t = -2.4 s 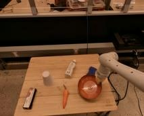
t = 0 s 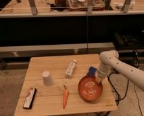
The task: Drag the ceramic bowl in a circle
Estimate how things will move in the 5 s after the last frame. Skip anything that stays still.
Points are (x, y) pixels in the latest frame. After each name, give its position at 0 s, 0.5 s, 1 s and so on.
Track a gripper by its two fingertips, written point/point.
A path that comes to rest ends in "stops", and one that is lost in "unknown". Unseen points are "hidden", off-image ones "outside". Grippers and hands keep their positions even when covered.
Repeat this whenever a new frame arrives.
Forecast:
brown ceramic bowl: (90, 88) (91, 92) (91, 95) (87, 98) (80, 97) (81, 89) (87, 84) (88, 86) (87, 91) (86, 95) (85, 97)
robot's right gripper: (99, 83)/(98, 83) (102, 85)/(102, 86) (106, 92)/(105, 92) (97, 93)/(97, 93) (88, 91)/(87, 91) (90, 85)/(89, 85) (99, 83)/(98, 83) (102, 87)/(101, 87) (106, 93)/(106, 93) (104, 98)/(103, 97) (94, 95)/(93, 95)

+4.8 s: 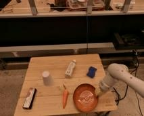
brown ceramic bowl: (86, 98) (84, 96) (83, 95) (83, 92) (85, 86) (87, 82) (94, 87) (97, 96) (90, 104) (82, 103) (79, 95)
robot's right gripper: (99, 96)/(98, 96) (94, 93)/(93, 93) (98, 94)/(97, 94) (91, 94)/(90, 94) (91, 87)/(90, 87) (99, 84)/(98, 83) (107, 86)/(106, 86) (111, 97)/(110, 97) (102, 103)/(101, 103) (91, 102)/(90, 102) (89, 94)/(88, 94)

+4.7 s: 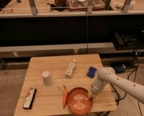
brown ceramic bowl: (80, 101) (80, 92) (85, 87) (88, 91) (91, 96) (91, 101) (83, 103) (81, 95) (80, 89) (88, 84) (95, 84)
robot's right gripper: (90, 99)/(89, 99) (89, 90)/(88, 90) (98, 87)/(97, 87) (104, 88)/(103, 88) (106, 92)/(105, 92) (102, 98)/(101, 98) (94, 102)/(93, 102) (92, 96)/(91, 95) (89, 90)/(88, 90) (98, 85)/(97, 85) (107, 85)/(106, 84)

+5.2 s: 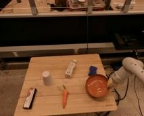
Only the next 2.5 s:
brown ceramic bowl: (98, 86) (99, 96) (91, 104) (81, 106) (76, 100) (79, 91)
orange carrot: (65, 97) (65, 97) (65, 97) (64, 97) (62, 96) (58, 94)
robot's right gripper: (110, 88)/(109, 88) (112, 94)/(111, 94) (104, 102)/(103, 102) (90, 104)/(90, 105) (84, 96)/(83, 96) (89, 90)/(88, 90)

